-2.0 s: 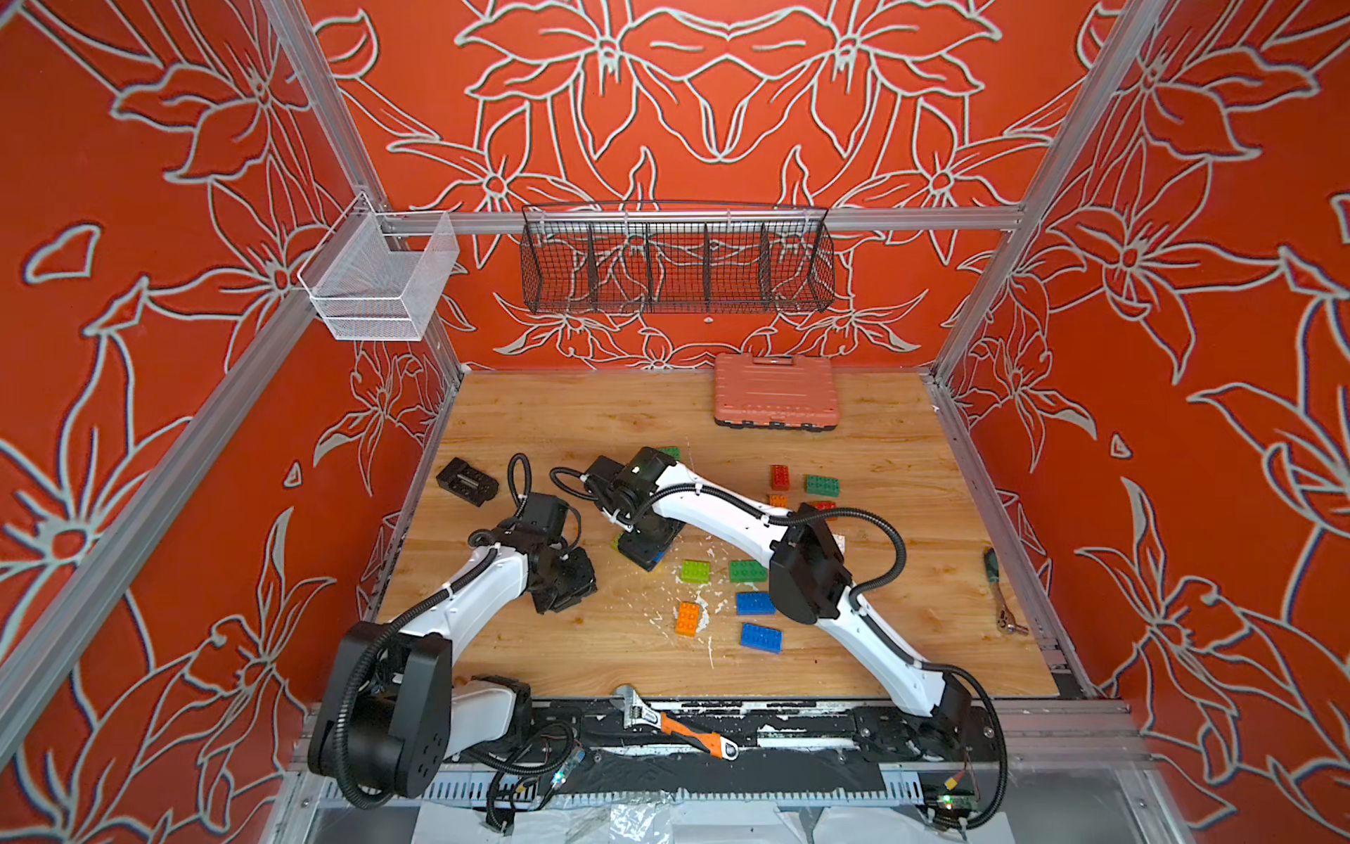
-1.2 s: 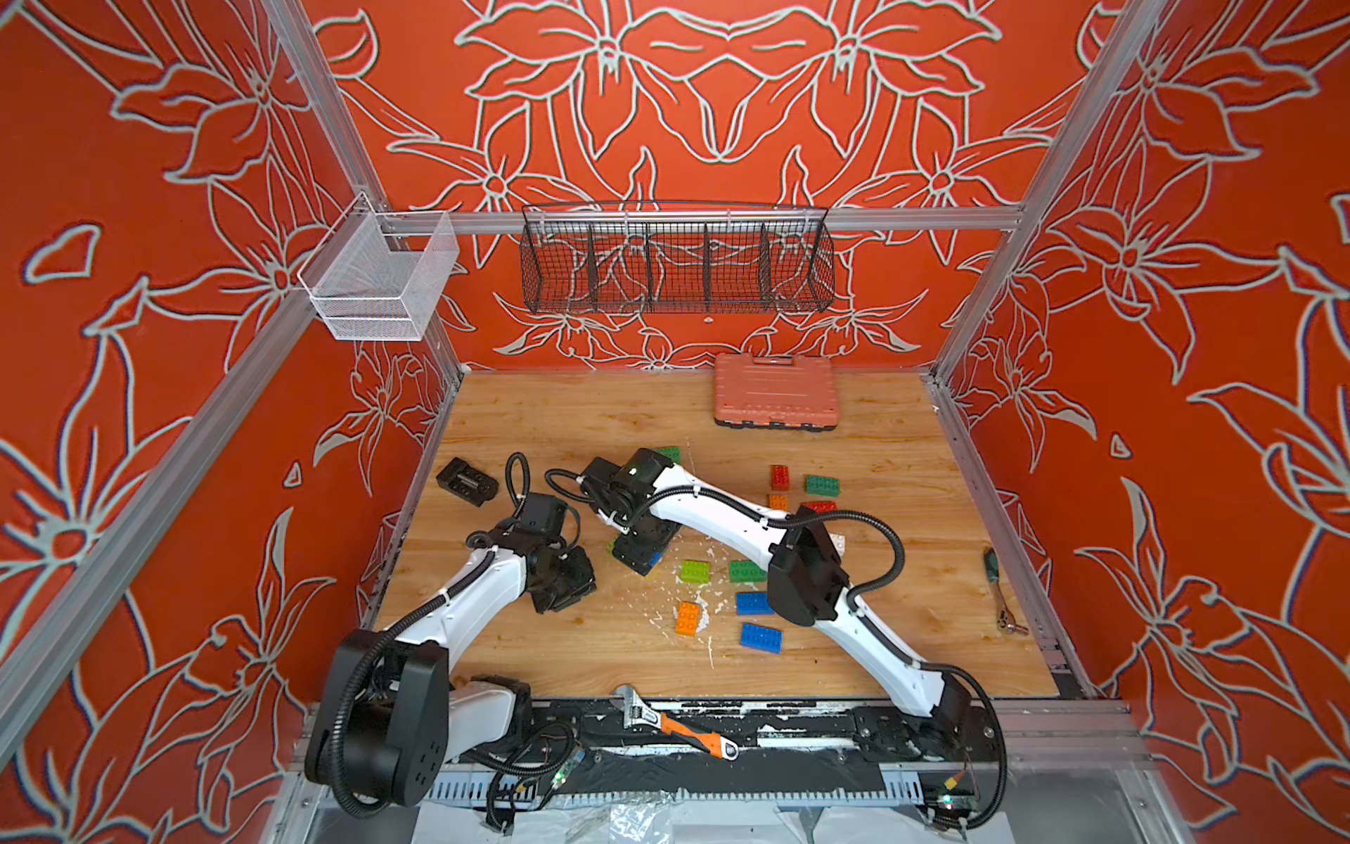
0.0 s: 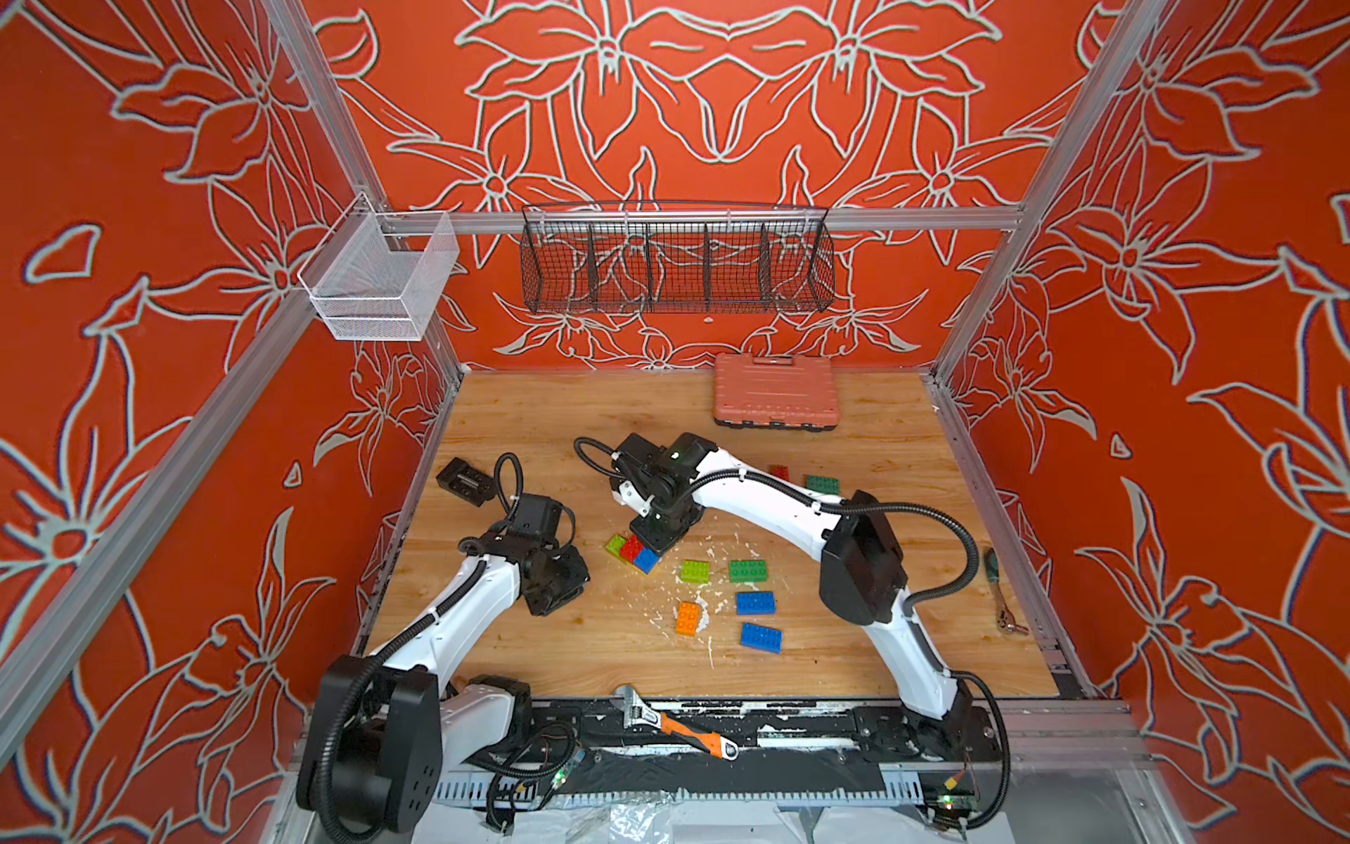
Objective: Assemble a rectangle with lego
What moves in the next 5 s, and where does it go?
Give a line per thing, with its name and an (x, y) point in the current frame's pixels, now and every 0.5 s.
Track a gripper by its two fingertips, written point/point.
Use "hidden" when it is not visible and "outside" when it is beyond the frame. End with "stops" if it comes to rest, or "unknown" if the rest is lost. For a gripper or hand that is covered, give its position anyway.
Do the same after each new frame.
blue lego brick: (650, 557) (648, 557) hidden hidden hidden hidden (673, 538) (669, 542) hidden hidden hidden
left gripper: (586, 584)/(546, 614) (588, 583)/(548, 611) (588, 582)/(549, 609) (588, 582)/(550, 608) (590, 582)/(551, 608) (597, 575)/(559, 597) (605, 568)/(569, 585) (618, 538)/(595, 559) (617, 540)/(593, 560) (608, 558)/(575, 577) (603, 566)/(566, 586)
right gripper: (641, 544)/(669, 549) (635, 549)/(662, 549) (635, 558)/(661, 549) (637, 567)/(662, 551) (633, 575)/(660, 557) (648, 550)/(674, 539) (663, 523)/(689, 520) (663, 536)/(686, 536) (662, 552)/(686, 541) stops

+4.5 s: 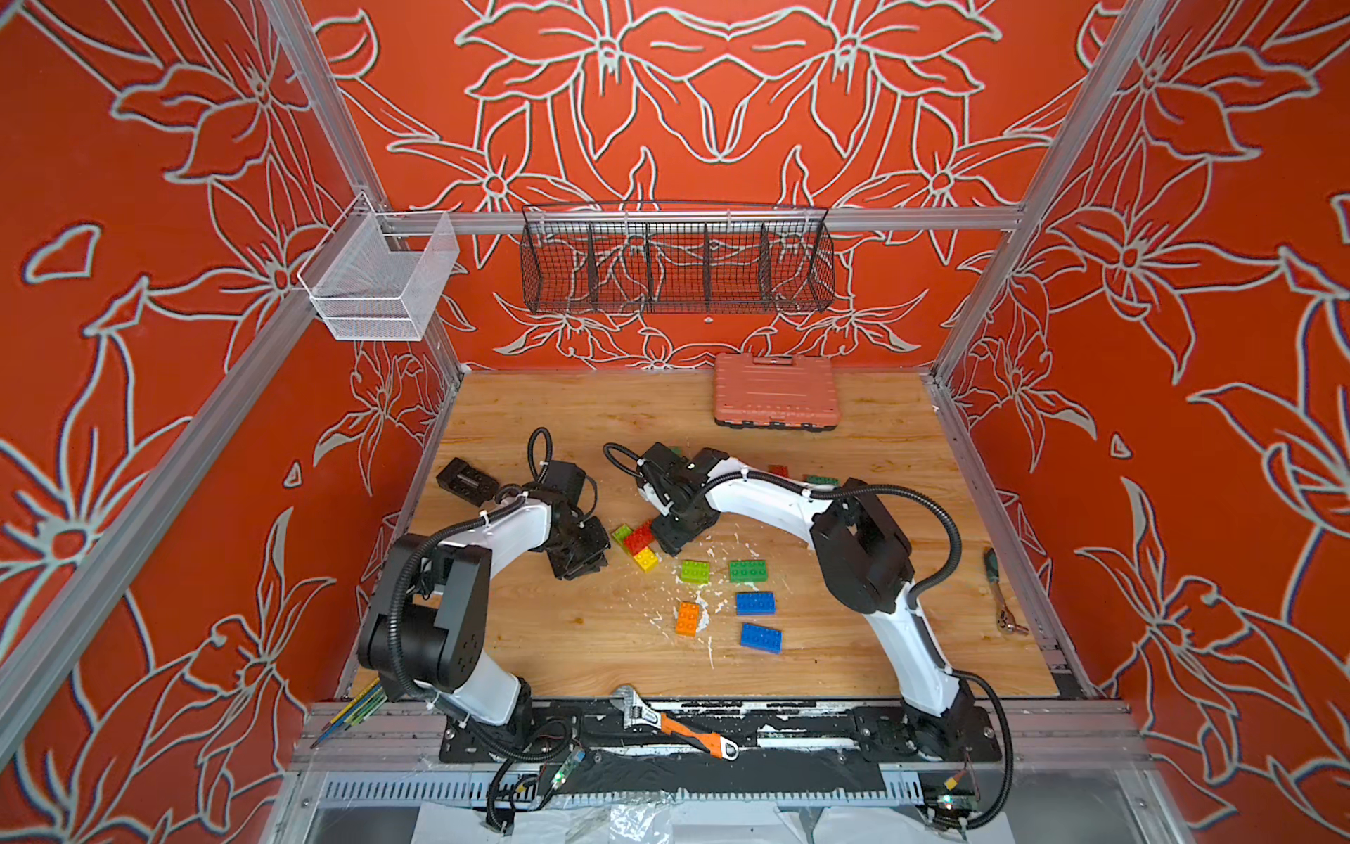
right gripper: (662, 551)/(686, 538) (655, 551)/(680, 535) (641, 559)/(669, 540) stops

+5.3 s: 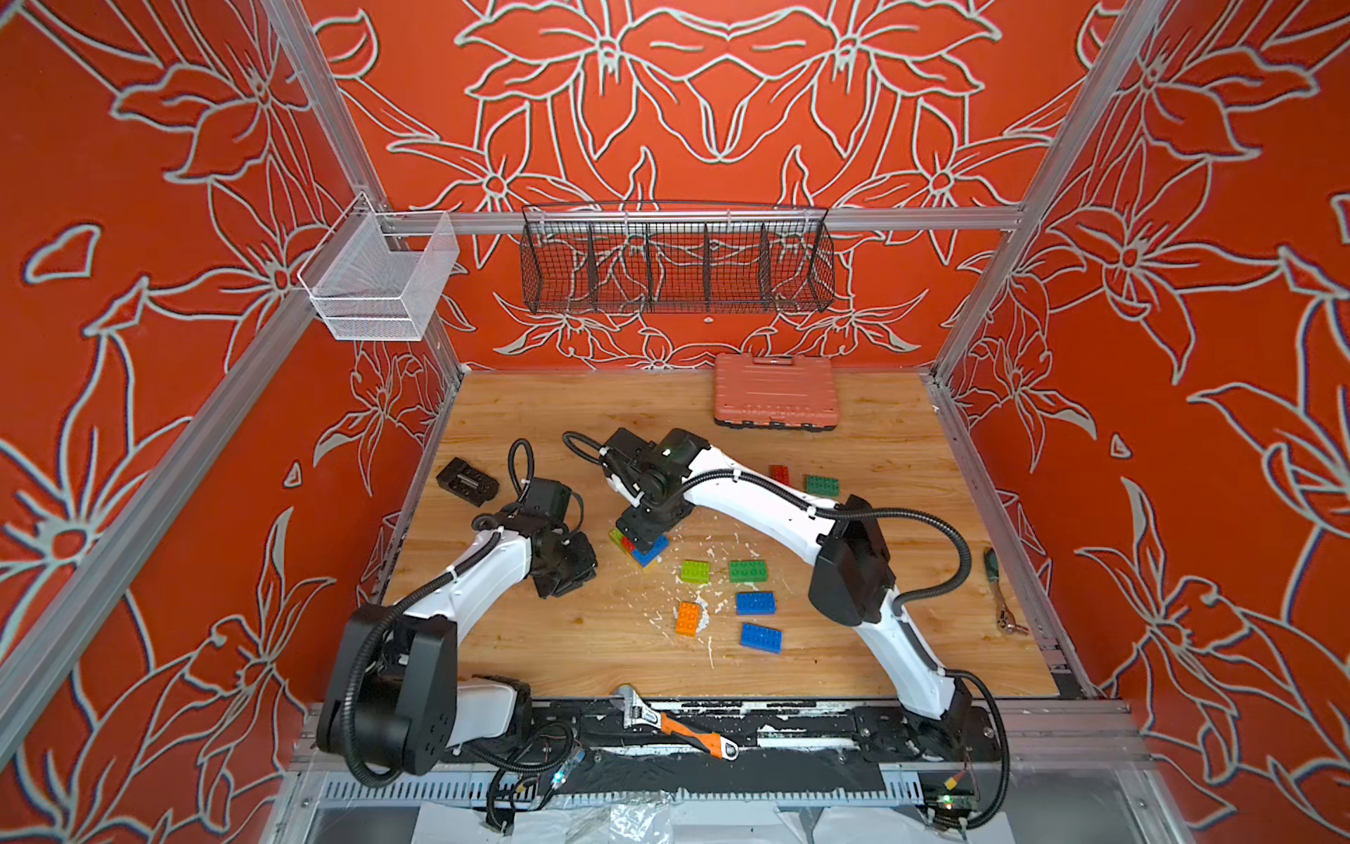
dark green lego brick: hidden (664, 456) (664, 456) (664, 456) hidden hidden (683, 477) stops
left gripper: (595, 574)/(557, 595) (611, 542)/(588, 562) (621, 526)/(610, 541) (624, 525)/(617, 538) (629, 527)/(620, 538) (629, 530)/(620, 540) (627, 534)/(618, 544) (634, 544)/(625, 556) (639, 551)/(629, 563) (639, 551)/(629, 563) (625, 550)/(614, 563)
right gripper: (631, 540)/(658, 534) (664, 465)/(693, 458) (652, 461)/(685, 457) (649, 464)/(681, 458) (654, 460)/(686, 456) (662, 468)/(694, 460) (667, 485)/(700, 473) (664, 480)/(702, 470) (661, 479)/(702, 469) (662, 482)/(702, 472) (655, 489)/(691, 480)

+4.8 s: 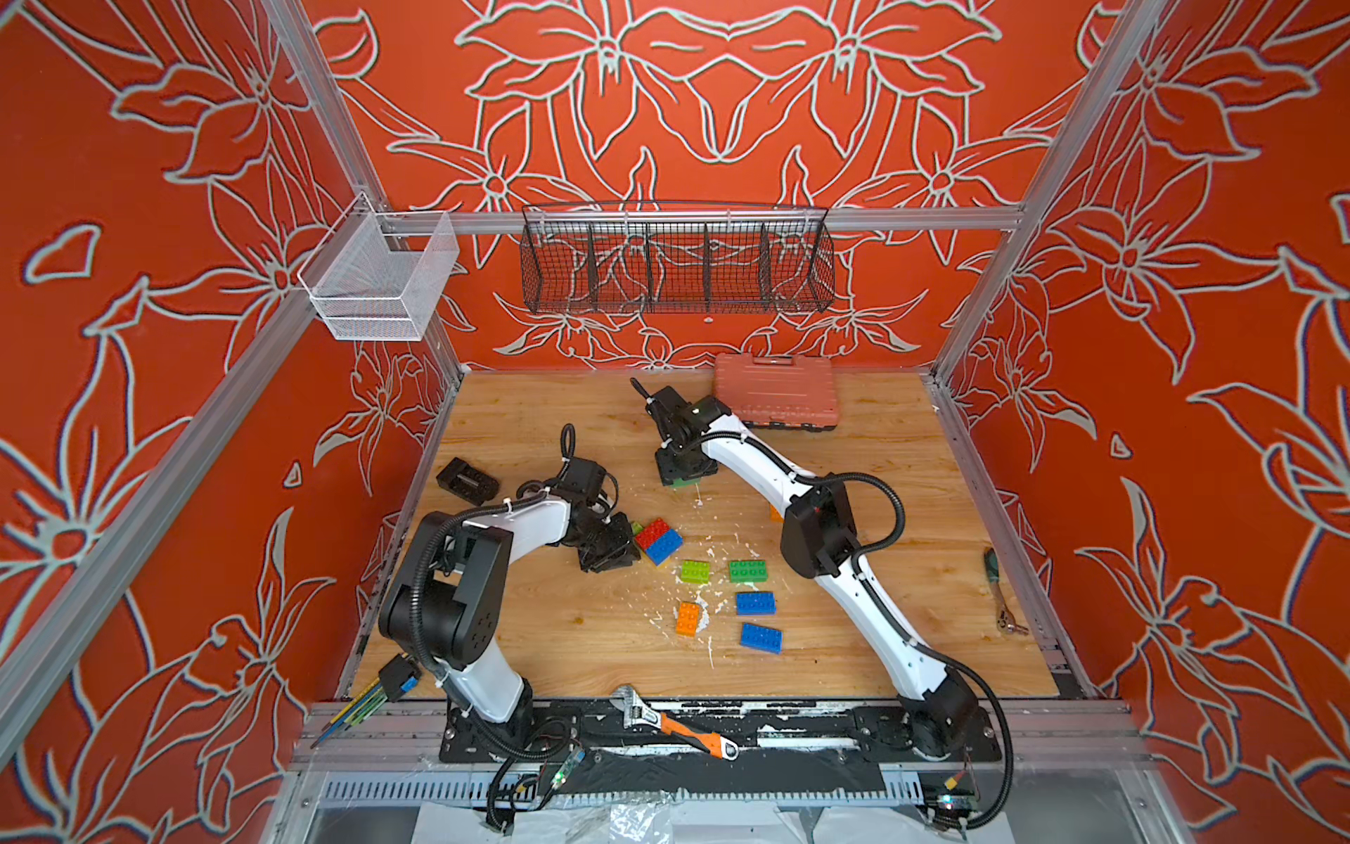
dark green lego brick: (683, 477) hidden hidden (641, 515) hidden hidden hidden hidden (639, 525) hidden hidden
left gripper: (639, 551)/(629, 563) (605, 548)/(592, 563) (581, 548)/(566, 565) (582, 553)/(567, 570) (582, 555)/(567, 570) (582, 556)/(567, 571) (583, 560)/(567, 575) (584, 563)/(567, 578) (612, 559)/(597, 572) (630, 527)/(618, 543) (638, 508)/(627, 526)
right gripper: (664, 483)/(702, 475) (641, 498)/(674, 487) (625, 512)/(654, 499) (627, 524)/(656, 509) (627, 532)/(656, 515) (627, 535)/(656, 518) (628, 541)/(656, 524) (627, 544)/(654, 527) (652, 532)/(677, 532) (657, 562)/(683, 559) (653, 582)/(680, 572)

